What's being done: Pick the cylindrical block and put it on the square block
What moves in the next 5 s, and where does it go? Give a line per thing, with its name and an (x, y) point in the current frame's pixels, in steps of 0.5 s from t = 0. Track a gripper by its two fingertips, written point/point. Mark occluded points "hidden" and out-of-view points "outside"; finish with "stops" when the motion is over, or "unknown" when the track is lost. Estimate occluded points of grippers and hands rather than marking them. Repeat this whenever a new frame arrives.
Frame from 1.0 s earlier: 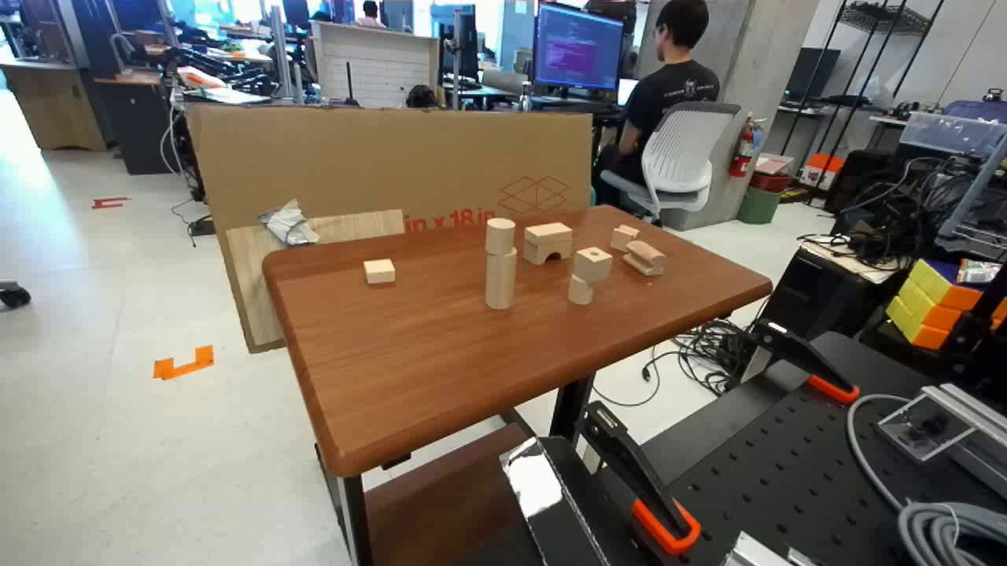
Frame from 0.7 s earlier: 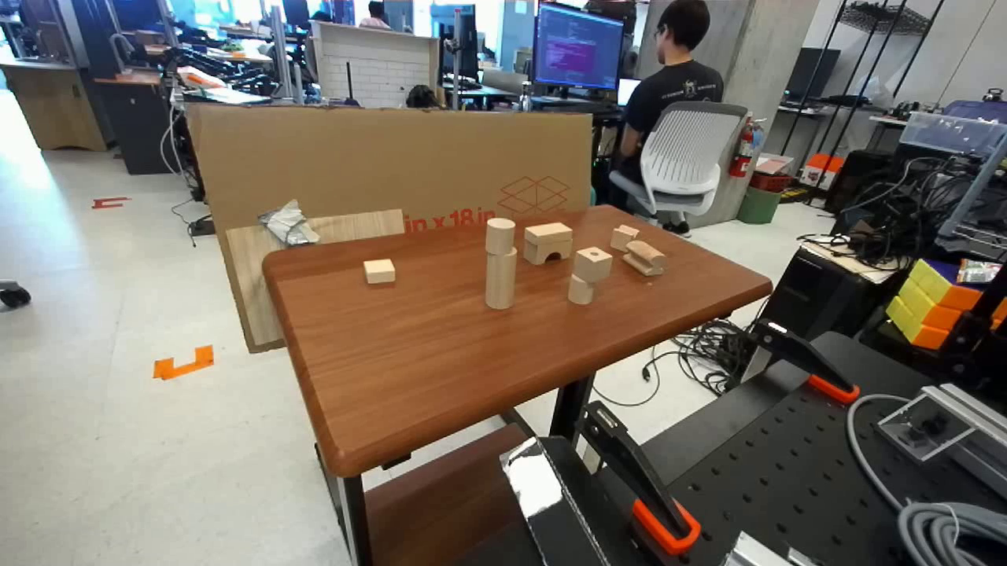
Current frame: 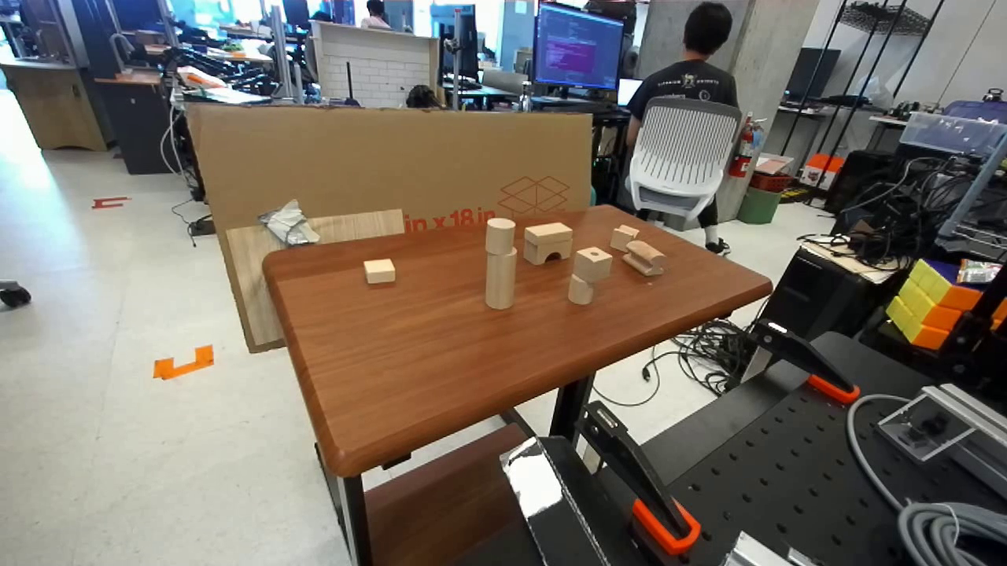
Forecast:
short wooden cylinder: (500, 236) (500, 236) (500, 236) (500, 236) (500, 236) (500, 236) (500, 236) (510, 211) (536, 182) (574, 200) (587, 221)
gripper: outside outside (582, 94)/(509, 71) (568, 162)/(501, 165) (555, 201)/(489, 212) (532, 223)/(467, 237) (511, 242)/(483, 248) (519, 230)/(494, 234) (546, 183)/(520, 184) (587, 208)/(563, 208) (599, 231)/(575, 232)

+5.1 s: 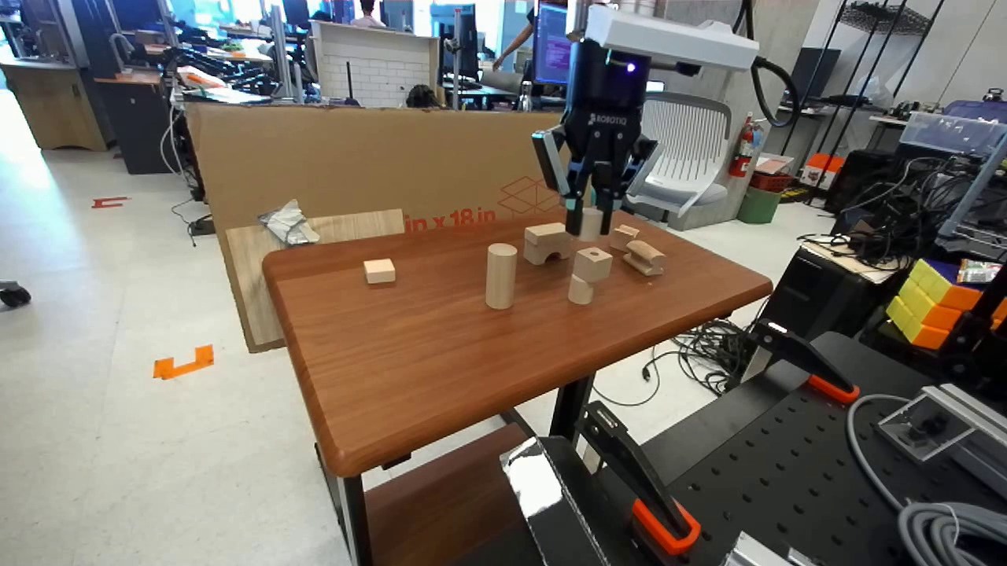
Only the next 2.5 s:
gripper: (600, 234)/(576, 234) (603, 236)/(578, 237) (602, 239)/(577, 239) (606, 243)/(581, 244) (621, 243)/(583, 246) (626, 206)/(558, 208)

